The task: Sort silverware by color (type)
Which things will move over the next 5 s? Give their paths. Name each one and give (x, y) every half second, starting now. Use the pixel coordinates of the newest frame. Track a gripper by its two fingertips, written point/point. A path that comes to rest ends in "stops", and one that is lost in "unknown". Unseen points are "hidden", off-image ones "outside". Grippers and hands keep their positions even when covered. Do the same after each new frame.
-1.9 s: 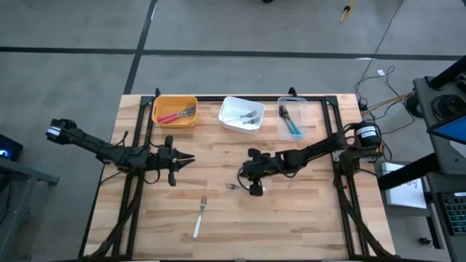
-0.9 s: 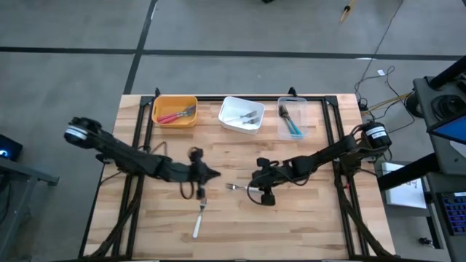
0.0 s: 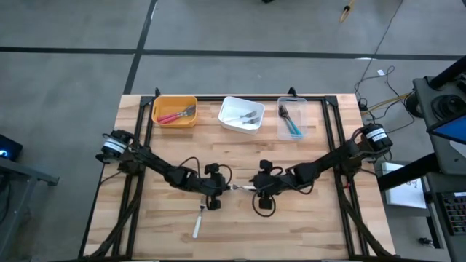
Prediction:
white-handled fork: (245, 188) (246, 188) (247, 188) (253, 187) (251, 153) (246, 124) hidden hidden hidden hidden (245, 114)
robot's left gripper: (230, 188)/(230, 188) (228, 188)/(228, 188) (228, 188)/(228, 188) (229, 187)/(229, 187) (217, 177)/(217, 177) (209, 158)/(209, 158) (205, 150)/(205, 150) (205, 152)/(205, 152) (206, 153)/(206, 153) (207, 154)/(207, 154) (203, 168)/(203, 168)
robot's right gripper: (249, 190)/(249, 183) (243, 191)/(243, 182) (243, 190)/(243, 188) (247, 187)/(247, 186) (250, 159)/(250, 158) (245, 115)/(245, 114) (246, 109)/(246, 108) stops

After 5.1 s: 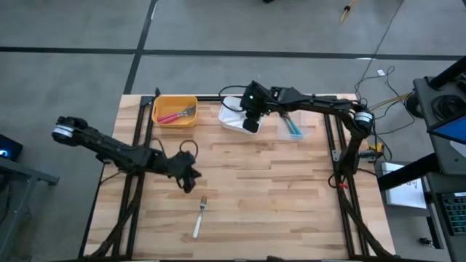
white-handled fork: (199, 216) (199, 216) (199, 216) (201, 215) (201, 215) (200, 215) (201, 215) (203, 214) hidden (209, 182) (220, 181)
robot's left gripper: (201, 175)/(201, 175) (199, 202)/(199, 202) (206, 205)/(206, 206) (204, 196)/(206, 205) (204, 196)/(206, 206) (206, 190)/(207, 201) (209, 192)/(210, 202) (213, 195)/(214, 202) (213, 191)/(213, 191) (209, 164)/(209, 164) (215, 163)/(215, 163)
robot's right gripper: (245, 114)/(247, 110) (245, 134)/(246, 130) (248, 161)/(248, 157) (250, 176)/(250, 171) (252, 177)/(252, 173) (251, 178)/(251, 174) (250, 178)/(250, 174) (250, 178)/(250, 174) (248, 178)/(249, 174) (232, 178)/(232, 173) (220, 178)/(221, 174)

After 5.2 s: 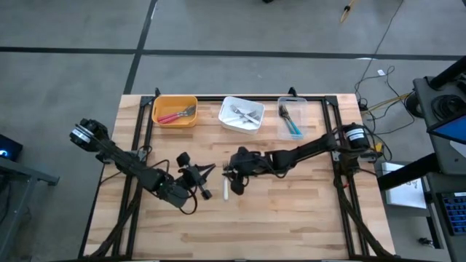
white-handled fork: (226, 180) (226, 180) (226, 180) (224, 180) (223, 179) (224, 178) (225, 178) (228, 179) (240, 180) (256, 171) (256, 171)
robot's left gripper: (215, 164)/(215, 164) (214, 161)/(214, 161) (206, 153)/(206, 153) (186, 132)/(186, 132) (173, 122)/(173, 122) (173, 122)/(173, 122) (173, 122)/(173, 122) (173, 122)/(173, 122) (176, 124)/(176, 124) (178, 127)/(178, 127) (181, 131)/(181, 131)
robot's right gripper: (222, 174)/(223, 170) (228, 178)/(228, 176) (231, 173)/(232, 170) (225, 177)/(226, 174) (223, 179)/(229, 174) (222, 174)/(229, 169) (222, 177)/(229, 173) (228, 180)/(231, 177) (236, 181)/(237, 180) (244, 147)/(244, 147) (245, 142)/(245, 142)

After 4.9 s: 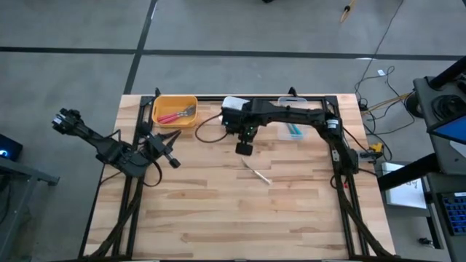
white-handled fork: (256, 171) (256, 171) (256, 171) (256, 171) (256, 171) hidden hidden hidden (243, 117) stops
robot's left gripper: (180, 130)/(180, 130) (183, 133)/(183, 133) (183, 133)/(183, 133) (183, 133)/(183, 133) (183, 133)/(183, 133) (183, 133)/(183, 133) (183, 133)/(183, 133) (183, 133)/(183, 133) (183, 133)/(183, 133) (189, 157)/(189, 157) (185, 159)/(185, 159)
robot's right gripper: (244, 138)/(244, 137) (249, 164)/(249, 164) (258, 168)/(258, 167) (255, 174)/(257, 168) (254, 174)/(256, 170) (251, 164)/(252, 163) (240, 114)/(241, 113) (242, 108)/(243, 107) (245, 111)/(247, 106) (236, 126)/(238, 121) (256, 138)/(257, 134)

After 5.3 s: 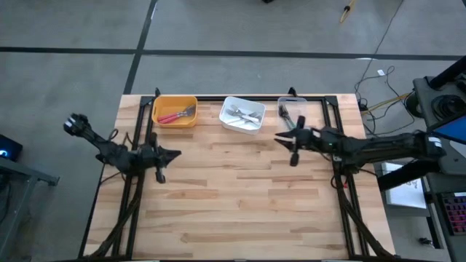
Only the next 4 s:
robot's right gripper: (273, 139)/(273, 135) (290, 141)/(291, 138) (292, 148)/(292, 146) stops

